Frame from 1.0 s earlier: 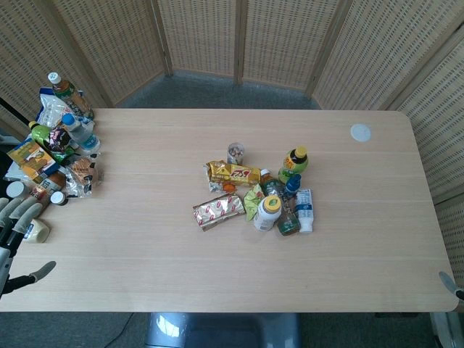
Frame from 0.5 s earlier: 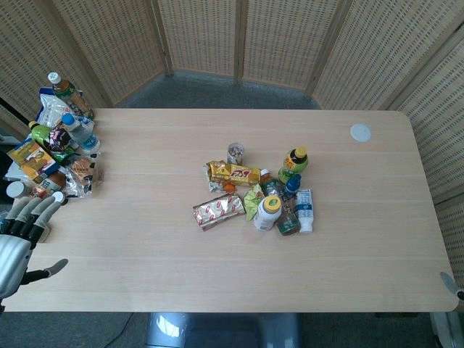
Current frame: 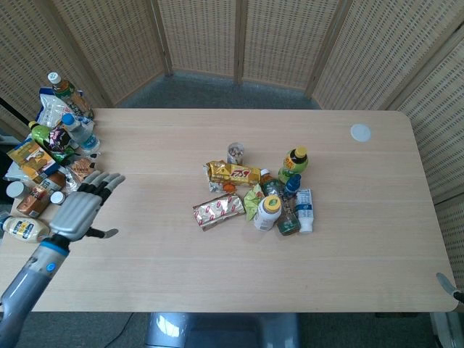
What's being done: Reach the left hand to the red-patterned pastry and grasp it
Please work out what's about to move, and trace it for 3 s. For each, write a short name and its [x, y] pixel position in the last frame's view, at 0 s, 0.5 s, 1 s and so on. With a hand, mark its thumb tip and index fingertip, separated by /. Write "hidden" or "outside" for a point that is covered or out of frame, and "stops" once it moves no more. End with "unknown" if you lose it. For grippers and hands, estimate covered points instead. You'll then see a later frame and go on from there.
left robot hand: [117, 231]/[124, 178] [171, 232]/[185, 182] [206, 240]/[219, 192] [211, 235]/[219, 190] [210, 232]/[215, 189] [210, 228]/[212, 196] [210, 223]/[212, 199]

